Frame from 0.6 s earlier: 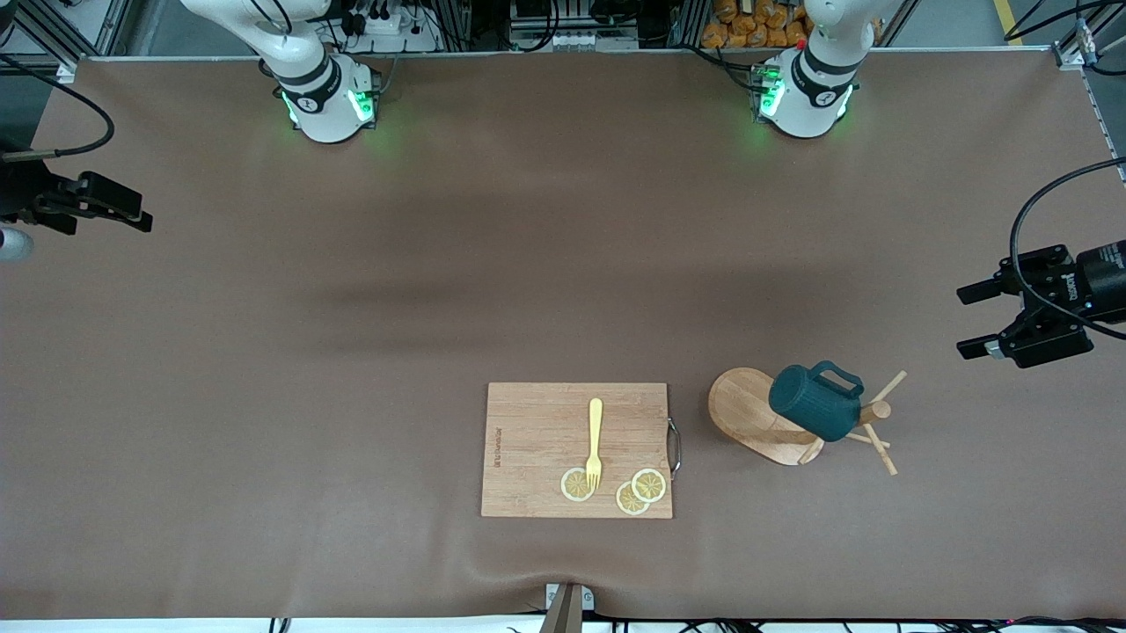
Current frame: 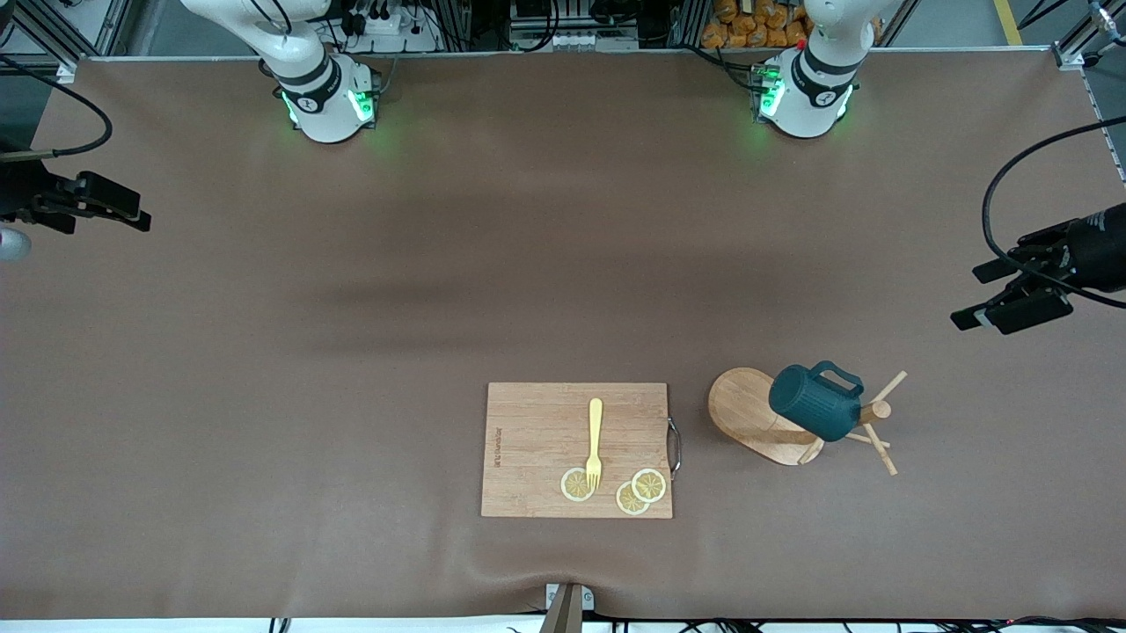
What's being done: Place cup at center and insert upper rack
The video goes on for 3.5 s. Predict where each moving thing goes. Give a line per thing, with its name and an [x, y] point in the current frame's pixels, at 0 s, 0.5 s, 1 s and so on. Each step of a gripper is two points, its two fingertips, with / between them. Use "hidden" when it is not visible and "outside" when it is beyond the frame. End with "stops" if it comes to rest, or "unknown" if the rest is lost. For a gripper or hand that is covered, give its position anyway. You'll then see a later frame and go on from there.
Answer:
robot's left gripper: [956, 322]/[975, 278] [955, 291]/[997, 259] [965, 265]/[1024, 244] [972, 238]/[1043, 233] [969, 220]/[1047, 216] [950, 206]/[1027, 203] stops

